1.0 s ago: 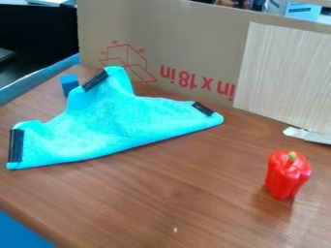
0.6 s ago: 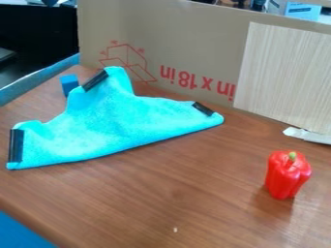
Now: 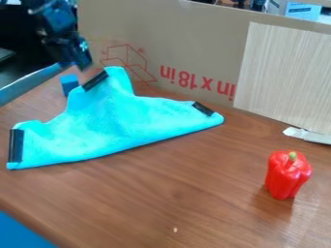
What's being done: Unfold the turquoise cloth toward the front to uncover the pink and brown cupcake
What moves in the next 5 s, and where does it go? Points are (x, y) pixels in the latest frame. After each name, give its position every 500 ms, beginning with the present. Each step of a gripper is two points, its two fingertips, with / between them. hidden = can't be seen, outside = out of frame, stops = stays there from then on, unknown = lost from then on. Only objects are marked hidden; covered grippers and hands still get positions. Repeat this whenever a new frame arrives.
turquoise cloth: (109, 123) (109, 123) (109, 123) (109, 123) (109, 123) (110, 123) (112, 126) (112, 133) (112, 138) (111, 149) (110, 161)
black robot gripper: (64, 68)/(85, 70) (71, 79)/(88, 84) (77, 79)/(92, 87) (80, 82)/(90, 88) (82, 89)/(87, 92) (84, 95)/(87, 97) (85, 120)/(89, 122) (75, 164)/(79, 165) (58, 204)/(63, 207) (53, 222)/(58, 224) (48, 241)/(53, 241)

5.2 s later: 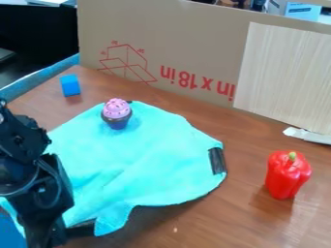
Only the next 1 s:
turquoise cloth: (110, 165) (109, 170) (111, 177)
black robot gripper: (46, 246)/(51, 246) (56, 246)/(65, 246) (55, 234)/(69, 241)

